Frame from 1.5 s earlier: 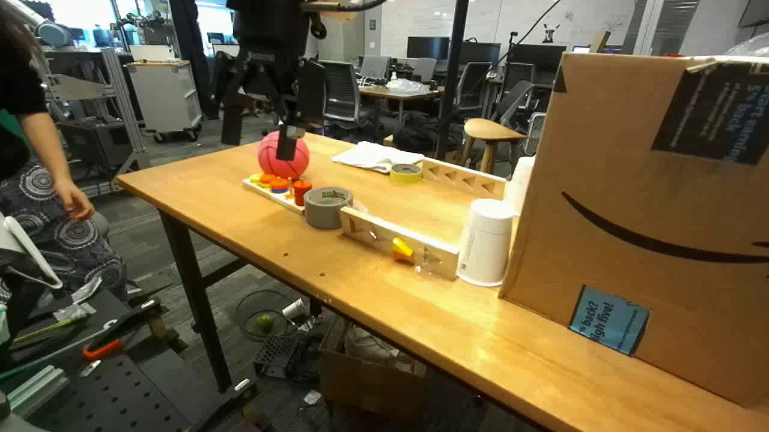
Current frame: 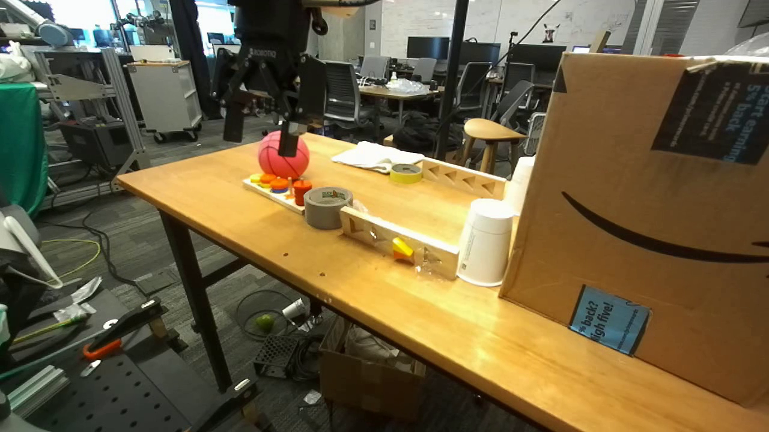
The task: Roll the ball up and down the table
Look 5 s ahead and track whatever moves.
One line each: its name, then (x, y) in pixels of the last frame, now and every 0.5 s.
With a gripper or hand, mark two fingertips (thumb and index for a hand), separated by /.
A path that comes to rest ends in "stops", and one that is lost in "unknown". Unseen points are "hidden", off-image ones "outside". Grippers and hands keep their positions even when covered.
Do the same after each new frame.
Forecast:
pink mini basketball: (284, 156) (284, 156) (284, 156) (284, 156) (284, 156) (284, 156) (284, 156) (284, 156) (284, 156) (284, 156) (301, 158)
human hand on the right: outside outside outside outside outside (36, 133)/(40, 152) (72, 138)/(73, 155) (103, 153)/(103, 168) (118, 175)/(121, 188) (100, 194)/(95, 205) (50, 225)/(50, 235)
gripper: (287, 156)/(235, 144) (287, 156)/(235, 144) (284, 159)/(232, 146) (274, 141)/(223, 131) (263, 130)/(216, 120) (211, 116)/(161, 109) (181, 107)/(129, 103) (183, 103)/(135, 103) (212, 107)/(170, 108) (255, 129)/(217, 129) (277, 142)/(241, 141)

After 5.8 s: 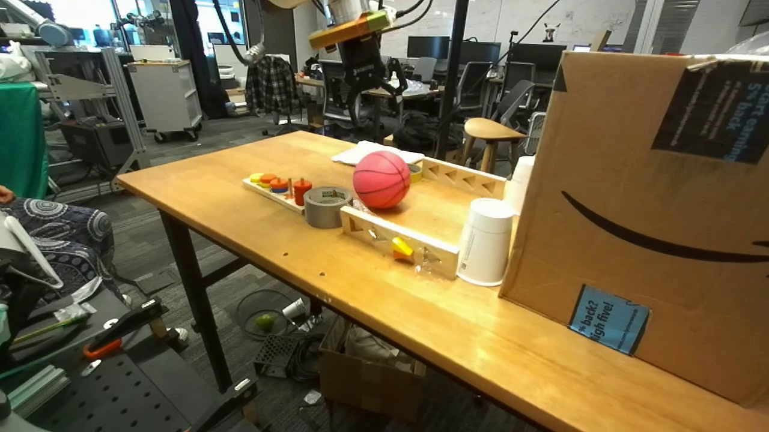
pink mini basketball: (382, 180) (407, 201) (426, 219) (414, 215) (402, 212) (400, 215) (399, 213) (394, 204) (399, 198) (391, 200) (381, 208)
plastic-wrapped wooden board: (399, 242) (391, 251) (383, 259) stops
gripper: (397, 116)/(358, 127) (328, 123)/(287, 134) (305, 133)/(261, 146) (322, 142)/(278, 154) (357, 164)/(312, 174) (381, 202)/(334, 207) (379, 200)/(332, 206) (365, 182)/(321, 190) (384, 170)/(342, 178) (378, 152)/(337, 162) (363, 137)/(319, 150)

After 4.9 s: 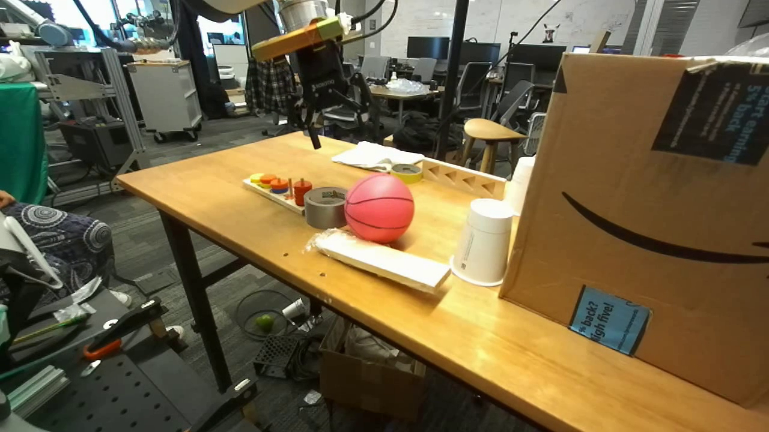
pink mini basketball: (380, 208) (388, 210) (387, 210) (386, 210) (386, 210) (398, 211) (403, 187) (373, 165) (344, 154) (332, 160) (320, 167)
human hand on the right: outside outside outside outside outside outside outside outside (19, 176)/(12, 188) (28, 178)/(20, 190) (36, 179)/(28, 191)
gripper: (364, 136)/(321, 148) (358, 162)/(310, 173) (356, 197)/(306, 205) (340, 214)/(291, 220) (342, 215)/(296, 220) (366, 209)/(320, 214) (373, 134)/(332, 141) (359, 148)/(317, 150) (291, 165)/(248, 160) (248, 153)/(204, 147) (242, 152)/(197, 145)

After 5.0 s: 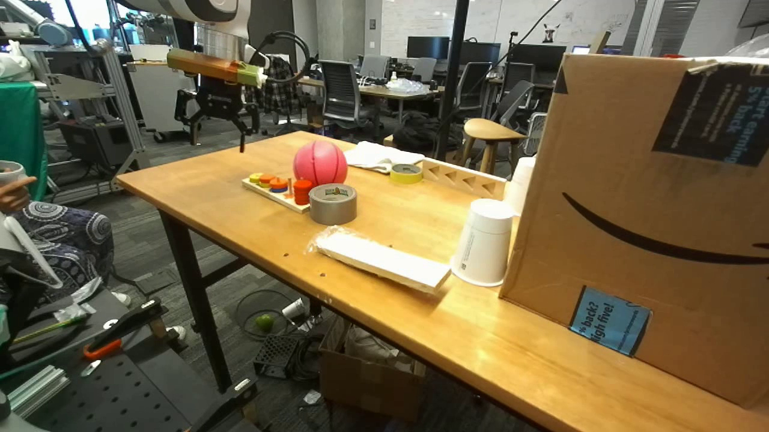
pink mini basketball: (320, 167) (325, 166) (324, 166) (335, 169) (351, 173) (363, 175) (367, 175) (371, 175) (349, 170) (314, 162) (306, 159)
human hand on the right: (36, 179)/(28, 191) (44, 182)/(35, 194) (60, 188)/(53, 204) outside outside outside outside outside outside (47, 169)/(40, 184) (54, 170)/(47, 184)
gripper: (242, 152)/(197, 145) (237, 153)/(192, 147) (239, 152)/(194, 147) (262, 148)/(219, 145) (300, 160)/(261, 160) (410, 132)/(368, 143) (431, 103)/(387, 123) (344, 132)/(301, 142) (284, 126)/(240, 133) (265, 133)/(221, 139) (242, 142)/(198, 146)

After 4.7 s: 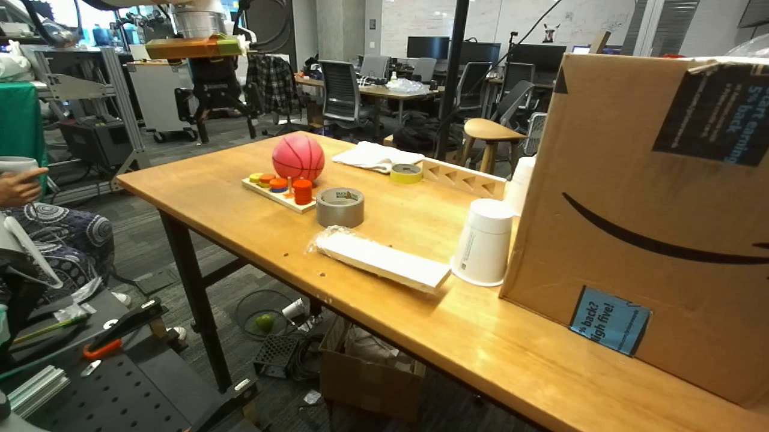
pink mini basketball: (298, 158) (313, 160) (328, 162) (343, 167) (346, 162) (344, 159) (341, 162) (379, 169) (437, 184) (481, 201) (439, 194)
human hand on the right: (47, 169)/(40, 184) (59, 170)/(53, 184) (72, 172)/(66, 184) (101, 200)/(92, 212) (111, 216)/(101, 228) (112, 235)/(99, 245) (70, 271)/(60, 278) outside outside outside outside
human hand on the left: outside outside (7, 198)/(16, 196) (18, 202)/(30, 199) (33, 205)/(47, 200) (54, 207)/(70, 201) (73, 212)/(89, 208) (81, 213)/(97, 208) (75, 209)/(90, 204) stops
gripper: (253, 138)/(209, 143) (238, 142)/(193, 146) (232, 137)/(188, 141) (244, 136)/(202, 139) (287, 147)/(250, 148) (310, 142)/(275, 142) (327, 154)/(293, 149) (394, 152)/(358, 151) (490, 108)/(444, 119) (439, 91)/(397, 104) (402, 102)/(360, 111)

